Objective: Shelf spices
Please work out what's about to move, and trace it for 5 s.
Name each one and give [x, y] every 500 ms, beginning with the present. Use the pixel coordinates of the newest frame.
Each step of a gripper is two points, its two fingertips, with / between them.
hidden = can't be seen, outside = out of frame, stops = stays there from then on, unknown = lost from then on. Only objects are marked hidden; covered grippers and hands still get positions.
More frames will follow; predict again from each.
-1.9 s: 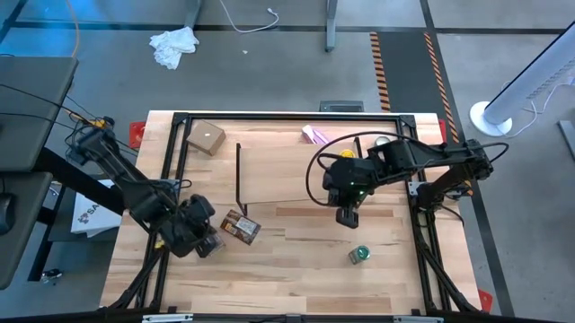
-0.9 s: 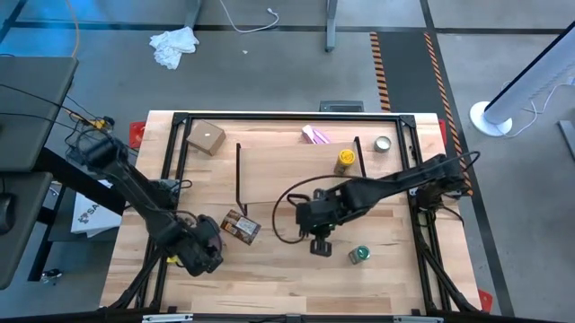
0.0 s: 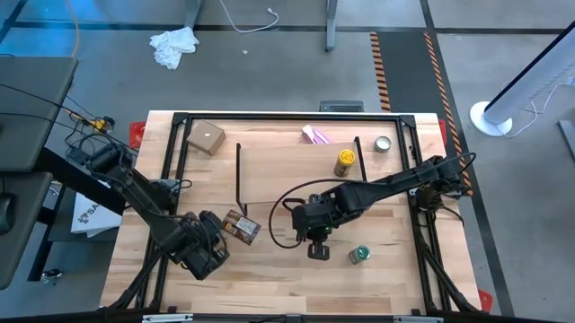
green-lidded spice jar: [359, 255] [359, 255] [359, 255] [359, 255] [359, 255] hidden hidden hidden hidden hidden [335, 222]
robot's left gripper: [217, 237]/[217, 237] [217, 232]/[217, 232] [230, 227]/[230, 227] [232, 202]/[232, 202] [234, 204]/[234, 204] [233, 211]/[233, 211] [233, 216]/[233, 216] [234, 213]/[234, 213] stops
robot's right gripper: [307, 236]/[307, 236] [322, 214]/[322, 214] [334, 182]/[334, 182] [337, 178]/[337, 178] [351, 223]/[351, 221] [355, 253]/[360, 233] [363, 250]/[381, 240] [355, 249]/[372, 242] [351, 254]/[369, 245] [351, 258]/[367, 249] [354, 253]/[362, 246]

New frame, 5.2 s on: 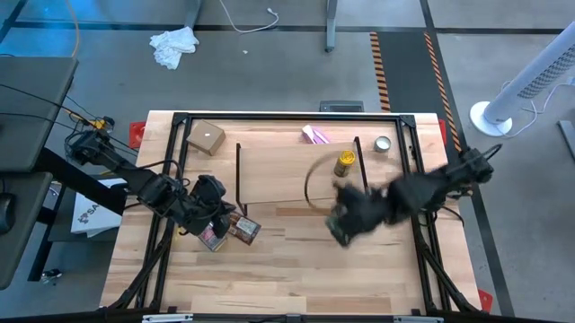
green-lidded spice jar: [335, 222] hidden hidden hidden [318, 163] [318, 163] hidden hidden [318, 163] stops
red-lidded spice tin: [210, 237] [210, 237] [210, 237] [210, 237] [210, 237] [210, 237] [210, 237] [210, 237] [210, 237] [229, 246] [248, 255]
robot's left gripper: [236, 207]/[236, 207] [236, 207]/[236, 207] [236, 207]/[236, 207] [236, 207]/[236, 207] [235, 206]/[235, 206] [235, 206]/[235, 206] [210, 217]/[211, 221] [179, 223]/[185, 231] [191, 225]/[191, 225] [198, 227]/[198, 227] [225, 251]/[225, 251]
robot's right gripper: [337, 224]/[344, 216] [323, 173]/[330, 165] [318, 176]/[325, 167] [317, 174]/[326, 162] [314, 152]/[324, 141] [305, 153]/[315, 140] [303, 167]/[311, 152] [312, 185]/[321, 174] [317, 201]/[317, 200] [317, 202]/[317, 202] [329, 217]/[329, 217]

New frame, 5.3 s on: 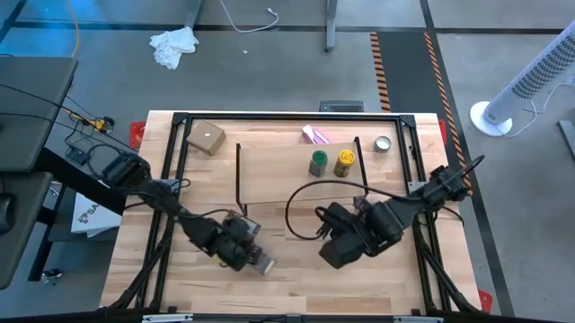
red-lidded spice tin: [259, 260] [263, 261] [267, 260] [266, 257] [266, 257] [266, 257] [266, 257] [266, 257] hidden [270, 260] [270, 259]
robot's left gripper: [249, 250]/[249, 250] [239, 238]/[239, 238] [231, 253]/[231, 253] [229, 252]/[229, 252] [226, 257]/[226, 257] [240, 267]/[240, 267] [249, 279]/[249, 279] [253, 282]/[253, 282] [271, 279]/[271, 279] [269, 273]/[269, 273] [229, 243]/[229, 243]
robot's right gripper: [334, 230]/[334, 230] [332, 260]/[332, 260] [293, 288]/[293, 288] [279, 274]/[279, 274] [272, 269]/[280, 255] [268, 266]/[277, 248] [273, 278]/[280, 259] [280, 274]/[286, 254] [287, 241]/[297, 222] [293, 252]/[302, 232] [271, 268]/[276, 245]

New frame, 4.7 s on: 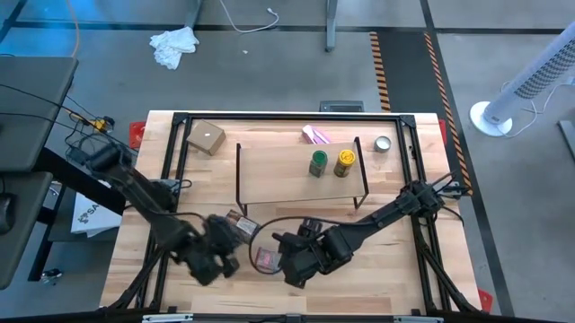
robot's left gripper: [243, 244]/[243, 244] [229, 249]/[229, 249] [229, 248]/[229, 248] [231, 246]/[231, 246] [239, 264]/[239, 264] [242, 273]/[242, 273] [242, 274]/[242, 274] [242, 275]/[242, 275] [242, 275]/[242, 275] [242, 275]/[242, 275] [247, 281]/[247, 281]
robot's right gripper: [287, 261]/[295, 239] [265, 275]/[269, 252] [268, 276]/[273, 253] [266, 262]/[272, 242] [260, 269]/[264, 248] [262, 266]/[268, 247] [263, 268]/[269, 248] [265, 274]/[270, 254] [267, 275]/[271, 255] [273, 272]/[278, 253] [275, 266]/[280, 249]

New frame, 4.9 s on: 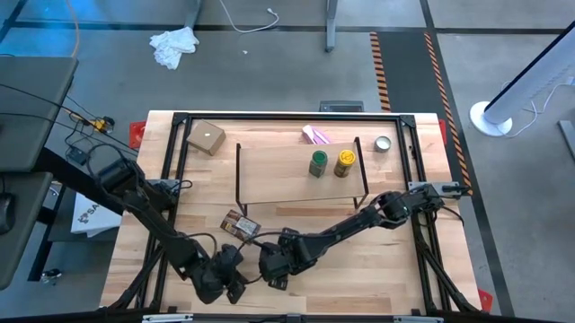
red-lidded spice tin: hidden [268, 239] [252, 222] [252, 195] [257, 214] [266, 223] [269, 218] [269, 216] [268, 215] [266, 212] [264, 201]
robot's left gripper: [247, 282]/[247, 282] [236, 248]/[236, 248] [224, 205]/[224, 207] [224, 174]/[219, 177] [239, 201]/[235, 202] [256, 213]/[256, 214] [259, 207]/[259, 207] [266, 208]/[269, 210] [266, 207]/[270, 208] [264, 205]/[268, 208] [257, 196]/[261, 200]
robot's right gripper: [275, 268]/[279, 250] [269, 255]/[277, 237] [245, 234]/[256, 217] [248, 199]/[259, 179] [253, 226]/[256, 204] [263, 235]/[265, 213] [266, 226]/[268, 204] [267, 222]/[269, 200] [266, 220]/[269, 199] [266, 220]/[269, 198] [273, 204]/[278, 179]

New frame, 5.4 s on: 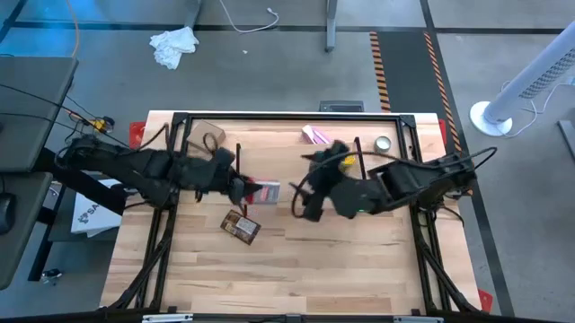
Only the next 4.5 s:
red-lidded spice tin: [262, 192] [259, 182] [256, 172] [259, 174] [259, 174] [266, 175] [275, 176] [283, 177] stops
robot's left gripper: [256, 182]/[262, 187] [253, 156]/[259, 168] [261, 163]/[265, 175] [264, 152]/[273, 172] [234, 165]/[235, 167] [245, 170]/[245, 170] [270, 176]/[270, 176] [267, 174]/[267, 174] [215, 195]/[215, 195] [216, 229]/[216, 237]
robot's right gripper: [290, 184]/[301, 159] [322, 170]/[337, 146] [318, 180]/[332, 157] [317, 183]/[331, 159] [318, 183]/[331, 159] [317, 186]/[330, 162] [314, 189]/[327, 165] [309, 212]/[319, 188] [325, 233]/[335, 214] [336, 240]/[338, 238]

